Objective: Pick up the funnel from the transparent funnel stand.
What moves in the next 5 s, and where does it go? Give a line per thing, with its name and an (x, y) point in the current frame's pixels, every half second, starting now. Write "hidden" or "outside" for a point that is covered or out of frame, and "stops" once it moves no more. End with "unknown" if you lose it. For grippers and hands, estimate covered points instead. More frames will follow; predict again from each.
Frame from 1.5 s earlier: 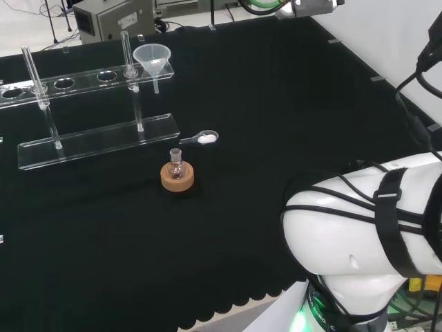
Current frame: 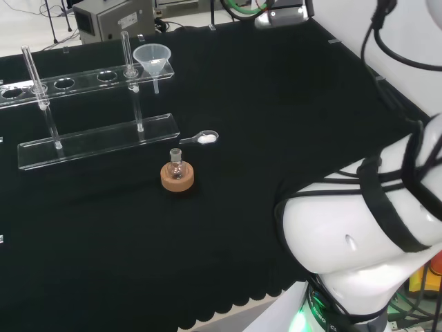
robot's hand: outside (198, 7) (169, 21) (152, 33) (142, 39) (139, 46) (137, 52) (140, 53) (143, 52) (145, 54) (153, 57)

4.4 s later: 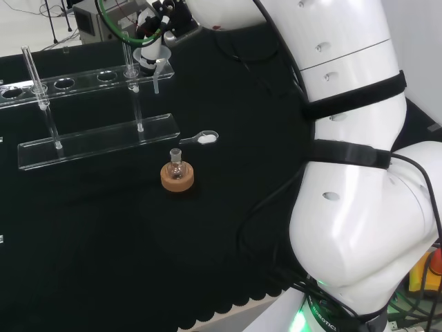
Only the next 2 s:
translucent plastic funnel: (153, 63) (153, 63) (155, 66) (158, 63) (153, 30)
robot's hand: (145, 54) (152, 57) (158, 61) (157, 62) (152, 27)

